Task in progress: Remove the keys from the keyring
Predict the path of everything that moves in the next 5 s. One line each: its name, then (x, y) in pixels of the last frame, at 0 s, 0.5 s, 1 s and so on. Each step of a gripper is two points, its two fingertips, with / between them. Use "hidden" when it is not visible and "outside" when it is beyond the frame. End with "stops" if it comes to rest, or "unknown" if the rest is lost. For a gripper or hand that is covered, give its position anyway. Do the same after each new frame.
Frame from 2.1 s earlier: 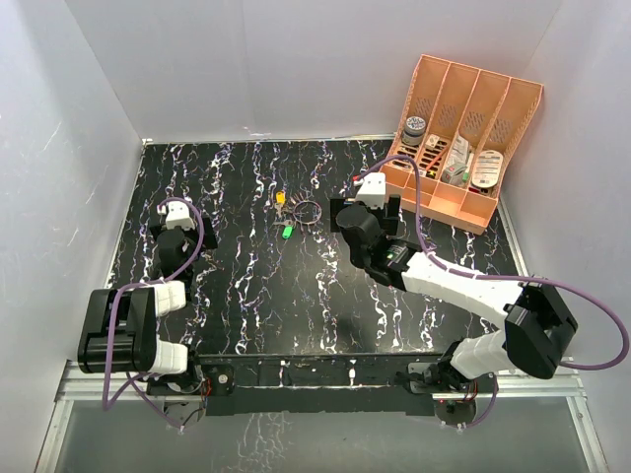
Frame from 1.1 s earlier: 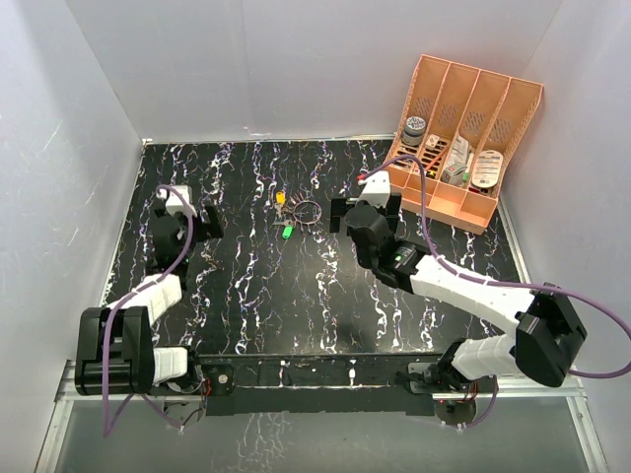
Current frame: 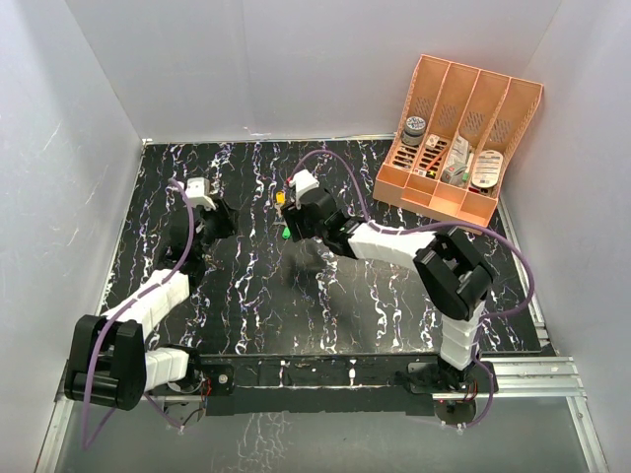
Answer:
robot's left gripper: (224, 212)/(236, 210) (205, 219)/(235, 212) (198, 217)/(229, 209) (196, 217)/(227, 208) (193, 216)/(224, 207) (194, 219)/(225, 210) (193, 219)/(225, 210) (219, 212)/(229, 211) (257, 189)/(266, 189) (285, 200)/(297, 205) (282, 199)/(296, 205)
robot's right gripper: (291, 225)/(310, 215) (284, 230)/(302, 220) (279, 231)/(295, 221) (278, 233)/(293, 224) (287, 226)/(289, 225) (306, 232)/(312, 229) (295, 210)/(305, 203) (300, 215)/(313, 207) (320, 188)/(337, 181) (332, 178)/(351, 174) (329, 182)/(348, 177)

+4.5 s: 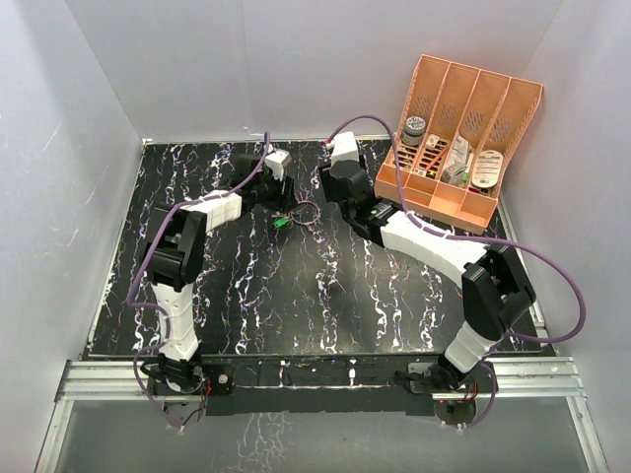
robot's left gripper: (284, 201)/(297, 206) (282, 199)/(296, 205) (292, 207)/(296, 208) (307, 209)/(308, 210) (301, 210)/(302, 210) (292, 162)/(294, 163) (282, 195)/(298, 201) (276, 201)/(290, 204) (284, 208)/(296, 210) (287, 208)/(295, 210) (287, 213)/(296, 215)
robot's right gripper: (332, 179)/(351, 174) (329, 182)/(348, 177) (329, 182)/(348, 177) (330, 183)/(349, 178) (343, 181)/(363, 178) (347, 184)/(367, 181) stops

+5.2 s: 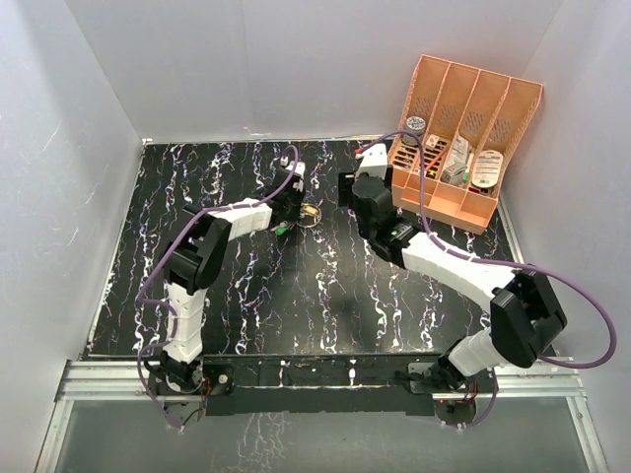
large metal keyring: (307, 215) (302, 222) (282, 184) (280, 171) (286, 173) (289, 173) (291, 173) (292, 172) (293, 174) (291, 172) (310, 192)
key with yellow tag: (309, 210) (306, 215) (300, 205) (296, 207) (294, 211) (293, 211) (294, 210) (294, 208) (296, 209) (310, 196) hidden
key with green tag: (282, 229) (277, 231) (288, 213) (287, 209) (285, 213) (286, 212) (286, 212) (286, 211) (285, 212) (290, 208) (300, 224)
robot's left gripper: (292, 215)/(295, 216) (286, 217)/(288, 217) (262, 172)/(264, 173) (261, 164)/(263, 165) (269, 163)/(271, 163) (272, 163)/(274, 164) (273, 163)/(275, 164) (274, 162)/(276, 163) (274, 165)/(276, 165) (273, 164)/(275, 165) (269, 165)/(275, 166)
robot's right gripper: (348, 181)/(373, 179) (350, 181)/(376, 180) (350, 191)/(375, 190) (333, 210)/(360, 201) (308, 215)/(330, 199) (297, 222)/(312, 206) (289, 220)/(301, 205) (289, 217)/(299, 205) (293, 206)/(295, 204) (306, 197)/(308, 196) (330, 183)/(333, 181)

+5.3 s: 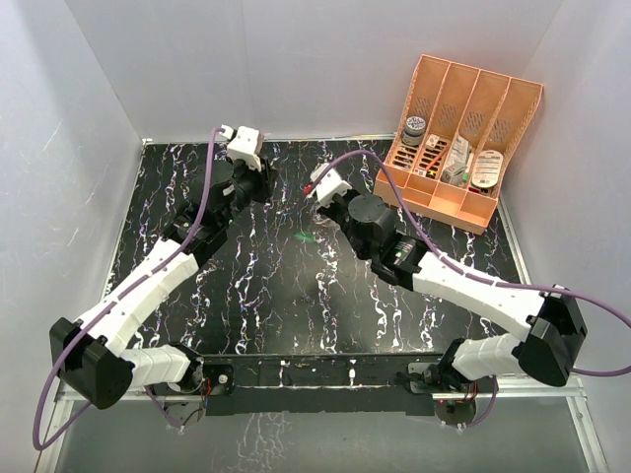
key with yellow tag: hidden (334, 174) (334, 172) hidden (322, 168) (320, 169) (315, 172) stops
key with green tag: (306, 236) hidden hidden (352, 247) (304, 236) hidden hidden (317, 223) hidden (309, 232) (312, 226)
robot's left gripper: (272, 169)/(279, 171) (294, 176)/(300, 180) (304, 176)/(311, 180) (303, 175)/(316, 185) (302, 181)/(316, 192) (296, 179)/(311, 190) (292, 175)/(308, 186) (299, 177)/(314, 188) (307, 178)/(323, 189) (305, 176)/(323, 185) (301, 171)/(318, 178)
robot's right gripper: (334, 184)/(337, 182) (337, 176)/(339, 174) (333, 175)/(335, 173) (329, 176)/(332, 174) (322, 170)/(324, 167) (321, 171)/(323, 168) (318, 174)/(320, 172) stops

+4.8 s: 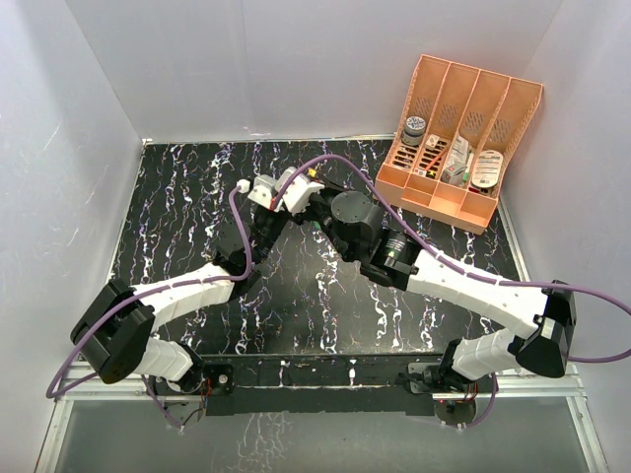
large metal keyring: hidden hidden hidden hidden hidden hidden hidden hidden (323, 214) (307, 213) (309, 217)
key with yellow tag: (313, 173) (311, 173) (311, 173) (311, 173) (311, 173) (311, 173) (313, 173) hidden (320, 183) (313, 193) (308, 194)
key with green tag: (317, 226) (305, 227) (301, 230) (305, 226) (303, 226) (310, 232) (313, 231) (311, 228) (324, 256) hidden (311, 253)
robot's left gripper: (303, 173)/(320, 181) (298, 169)/(313, 175) (295, 174)/(308, 180) (292, 171)/(308, 177) (299, 173)/(304, 175) (298, 173)/(304, 176) (284, 168)/(313, 185) (286, 177)/(314, 201) (309, 198)/(321, 220) (309, 199)/(320, 223) (305, 198)/(315, 216)
robot's right gripper: (313, 176)/(315, 173) (312, 177)/(314, 174) (311, 177)/(314, 174) (311, 175)/(313, 173) (311, 176)/(313, 173) (312, 176)/(314, 173) (313, 175)/(316, 173) (315, 178)/(317, 175) (319, 187)/(322, 184) (314, 195)/(316, 192) (310, 197)/(312, 194)

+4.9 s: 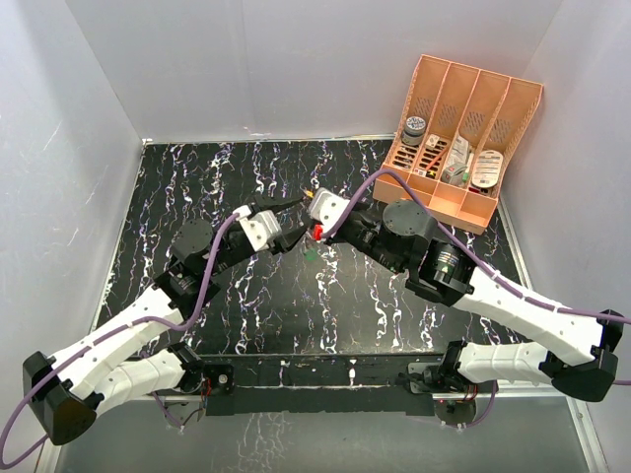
key with green tag: (311, 253) hidden hidden (304, 237) (306, 245) (305, 250) (309, 247) (313, 245) (299, 247) (327, 251) (322, 253)
robot's left gripper: (306, 198)/(317, 218) (295, 184)/(306, 199) (303, 192)/(313, 208) (305, 195)/(312, 208) (307, 196)/(311, 203) (304, 198)/(308, 203) (305, 200)/(309, 207) (305, 203)/(307, 205) (303, 198)/(309, 208) (306, 201)/(313, 216) (308, 201)/(312, 215)

